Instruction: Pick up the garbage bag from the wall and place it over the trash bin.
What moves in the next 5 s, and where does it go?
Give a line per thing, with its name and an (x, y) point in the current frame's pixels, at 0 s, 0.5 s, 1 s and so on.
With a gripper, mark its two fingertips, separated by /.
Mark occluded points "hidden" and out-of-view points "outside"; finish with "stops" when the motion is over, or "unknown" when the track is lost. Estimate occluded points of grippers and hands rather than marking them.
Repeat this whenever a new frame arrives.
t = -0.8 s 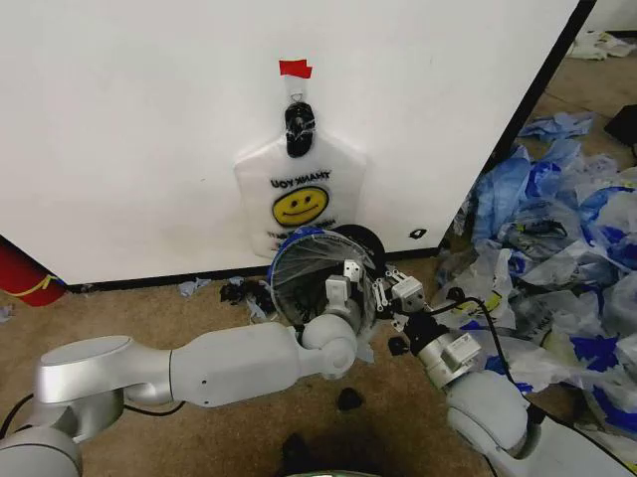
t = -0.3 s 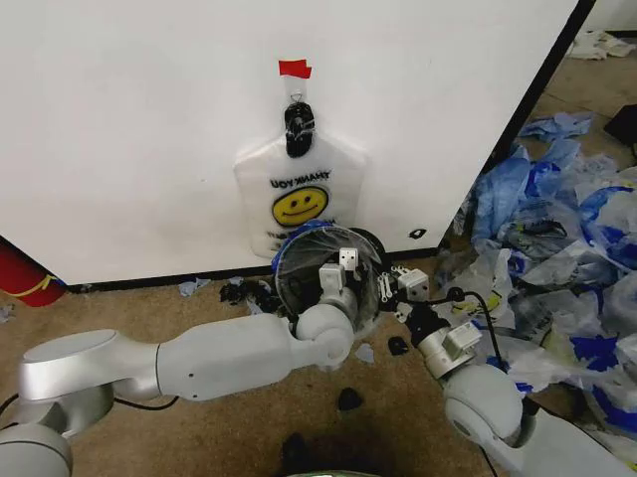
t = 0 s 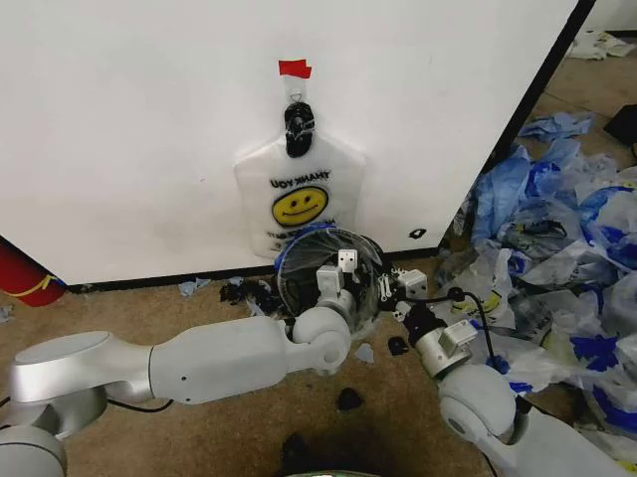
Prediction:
black mesh trash bin: (331, 282) (339, 279) (340, 283) (333, 293) (315, 311) (297, 330) (297, 334) (297, 339) stops
translucent garbage bag with blue handles: (329, 282) (337, 279) (339, 285) (333, 297) (315, 316) (297, 335) (296, 339) (296, 343) stops
robot's left gripper: (369, 258)/(369, 258) (360, 258)/(360, 258) (349, 253)/(349, 253) (326, 220)/(326, 219) (278, 210)/(278, 210) (265, 234)/(265, 234) (259, 242)/(259, 242) (251, 245)/(251, 245) (242, 251)/(242, 251) (237, 257)/(237, 257) (238, 264)/(238, 264)
robot's right gripper: (375, 254)/(375, 254) (384, 253)/(384, 253) (384, 261)/(384, 261) (382, 275)/(381, 275) (365, 299)/(365, 299) (343, 308)/(343, 308) (338, 321)/(335, 320) (356, 328)/(335, 322) (372, 325)/(338, 320) (370, 329)/(336, 326) (377, 309)/(343, 313)

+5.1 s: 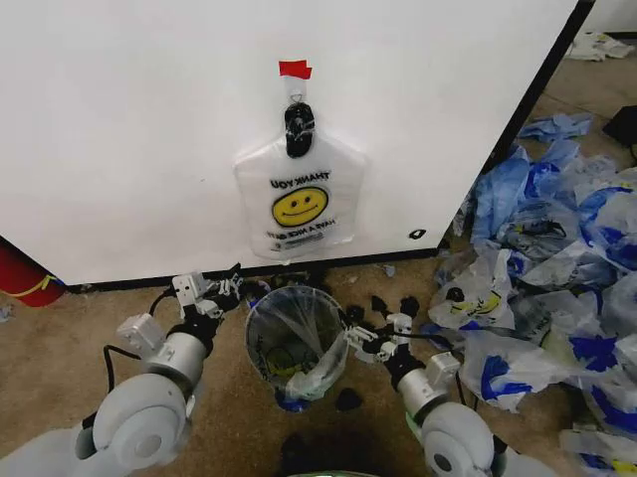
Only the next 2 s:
robot's left gripper: (239, 266)/(239, 266) (204, 246)/(215, 243) (139, 246)/(178, 235) (125, 256)/(174, 243) (138, 269)/(184, 256)
robot's right gripper: (377, 305)/(343, 308) (465, 227)/(421, 229) (566, 228)/(508, 225) (550, 219)/(495, 224) (532, 217)/(480, 224)

